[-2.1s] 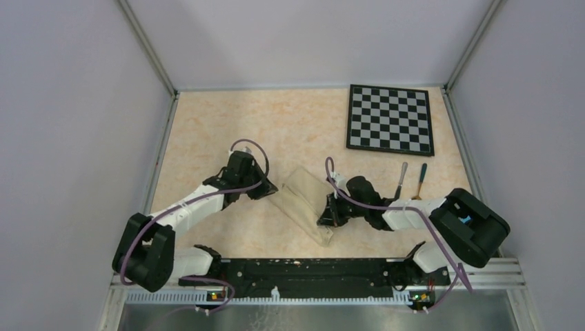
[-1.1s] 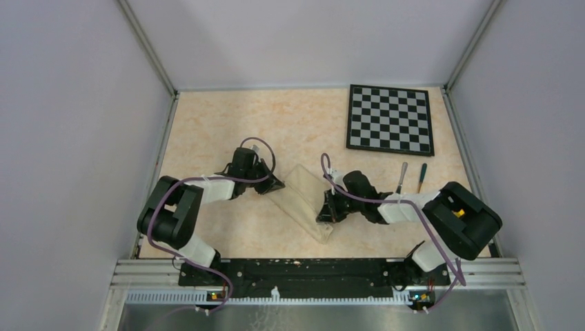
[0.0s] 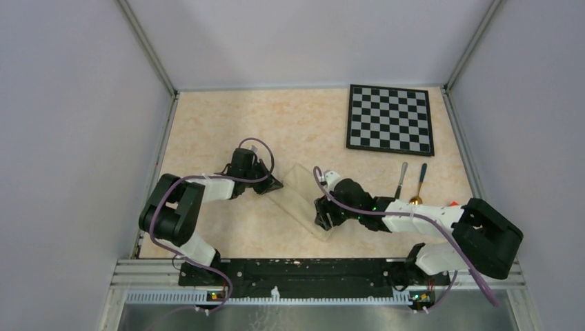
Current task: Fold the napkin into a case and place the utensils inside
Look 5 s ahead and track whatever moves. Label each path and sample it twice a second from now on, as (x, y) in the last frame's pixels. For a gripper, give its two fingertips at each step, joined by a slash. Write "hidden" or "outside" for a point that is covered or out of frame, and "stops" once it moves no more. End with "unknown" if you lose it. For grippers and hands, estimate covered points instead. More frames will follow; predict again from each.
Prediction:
beige cloth napkin: (304, 201) (308, 198) (312, 198) (313, 197) (312, 197) (313, 195) (315, 193) (313, 191) (310, 190) (302, 198) (301, 209)
robot's left gripper: (282, 185)/(282, 185) (282, 185)/(282, 185) (283, 184)/(283, 184) (284, 182)/(284, 182) (279, 177)/(288, 171) (286, 192)/(286, 192) (287, 191)/(287, 191) (287, 190)/(287, 190) (280, 187)/(283, 185) (265, 187)/(279, 182) (266, 204)/(280, 197)
robot's right gripper: (317, 220)/(328, 211) (329, 209)/(335, 206) (279, 203)/(283, 201) (280, 204)/(282, 202) (282, 206)/(284, 206) (284, 204)/(286, 204) (302, 216)/(304, 216) (323, 222)/(325, 222) (323, 199)/(327, 198) (304, 220)/(309, 219) (322, 195)/(332, 195)

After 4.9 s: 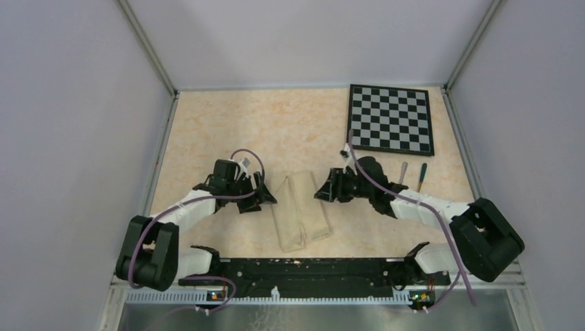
beige cloth napkin: (301, 210) (301, 207) (301, 207) (301, 207) (301, 207) (301, 207) (302, 208) (303, 208) (305, 206) (307, 203) (308, 198)
robot's left gripper: (262, 208)/(276, 202) (278, 177)/(294, 172) (298, 217)/(323, 217) (314, 229)/(332, 231) (320, 231)/(325, 232) (322, 231)/(322, 231) (323, 230)/(323, 230) (324, 230)/(324, 230) (310, 209)/(324, 208) (296, 178)/(296, 178) (303, 178)/(303, 178)
robot's right gripper: (315, 196)/(324, 195) (327, 210)/(336, 210) (355, 194)/(370, 198) (363, 190)/(379, 195) (355, 197)/(370, 201) (335, 193)/(346, 201) (321, 192)/(328, 199) (320, 191)/(324, 194) (320, 187)/(321, 187) (324, 183)/(324, 183) (312, 178)/(312, 178)

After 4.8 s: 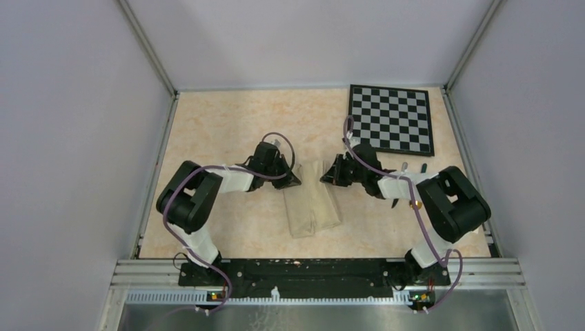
beige cloth napkin: (311, 199) (304, 197) (301, 193) (298, 192) (295, 192) (294, 191) (293, 191) stops
robot's left gripper: (300, 182)/(300, 182) (303, 178)/(303, 178) (291, 177)/(299, 175) (283, 197)/(290, 195) (287, 193)/(288, 192) (278, 197)/(284, 196) (275, 198)/(291, 194) (280, 194)/(284, 193) (277, 198)/(283, 196) (272, 190)/(281, 187) (285, 171)/(288, 170)
robot's right gripper: (321, 179)/(322, 179) (300, 181)/(301, 181) (302, 174)/(302, 174) (296, 174)/(297, 174) (285, 181)/(286, 182) (283, 181)/(284, 181) (282, 180)/(283, 180) (278, 180)/(279, 181) (282, 177)/(292, 178) (287, 188)/(290, 188) (289, 212)/(290, 212)

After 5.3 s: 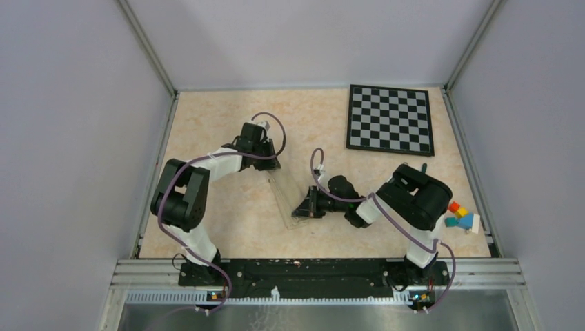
robot's left gripper: (276, 167)/(279, 166) (239, 149)/(253, 143) (219, 171)/(234, 162) (223, 176)/(237, 168) (223, 179)/(238, 170) (224, 181)/(240, 171) (237, 184)/(251, 176) (260, 178)/(269, 177) (267, 173)/(274, 174) (267, 171)/(275, 173) (269, 171)/(269, 171)
robot's right gripper: (292, 214)/(293, 214) (277, 187)/(287, 180) (267, 175)/(273, 171) (266, 178)/(273, 172) (266, 177)/(272, 172) (270, 173)/(271, 172) (271, 173)/(271, 173) (278, 168)/(278, 168) stops

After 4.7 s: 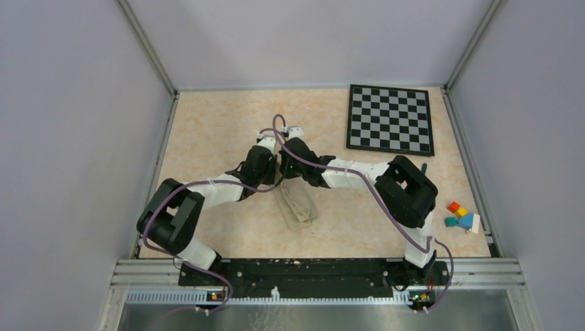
robot's left gripper: (268, 172)/(274, 174) (270, 167)/(270, 167) (270, 171)/(270, 171) (266, 173)/(266, 173) (261, 173)/(261, 173) (263, 172)/(263, 172) (265, 173)/(265, 173) (264, 172)/(264, 172) (260, 175)/(260, 175) (262, 176)/(262, 176) (260, 179)/(264, 178)
robot's right gripper: (281, 169)/(281, 169) (277, 173)/(278, 173) (276, 181)/(277, 181) (270, 177)/(271, 177) (274, 182)/(279, 181) (272, 178)/(278, 175) (267, 178)/(271, 176) (259, 175)/(261, 175) (266, 176)/(274, 176) (266, 174)/(268, 174) (261, 176)/(264, 176)

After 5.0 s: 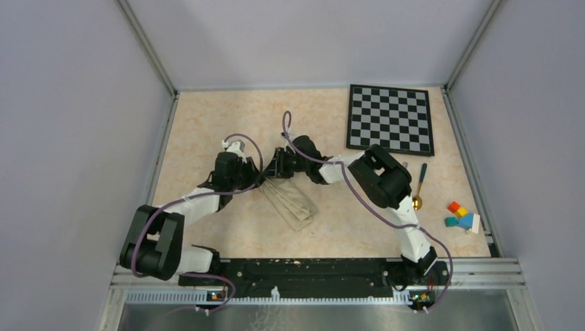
beige cloth napkin: (288, 200) (289, 201) (290, 201) (290, 201) (286, 202) (284, 202) (283, 203) (284, 204) (284, 204) (279, 204) (268, 208)
robot's left gripper: (258, 179)/(265, 178) (255, 190)/(256, 189) (261, 187)/(262, 187) (260, 200)/(268, 195) (275, 211)/(279, 206) (278, 207)/(280, 205) (280, 206)/(280, 206) (269, 207)/(271, 206) (274, 190)/(274, 190) (271, 192)/(271, 192) (255, 176)/(261, 172)
robot's right gripper: (261, 176)/(265, 177) (264, 181)/(265, 181) (258, 181)/(262, 181) (275, 192)/(285, 183) (285, 205)/(292, 194) (291, 205)/(294, 199) (285, 204)/(285, 204) (283, 208)/(283, 208) (279, 213)/(287, 205) (278, 211)/(286, 199) (278, 205)/(278, 204)

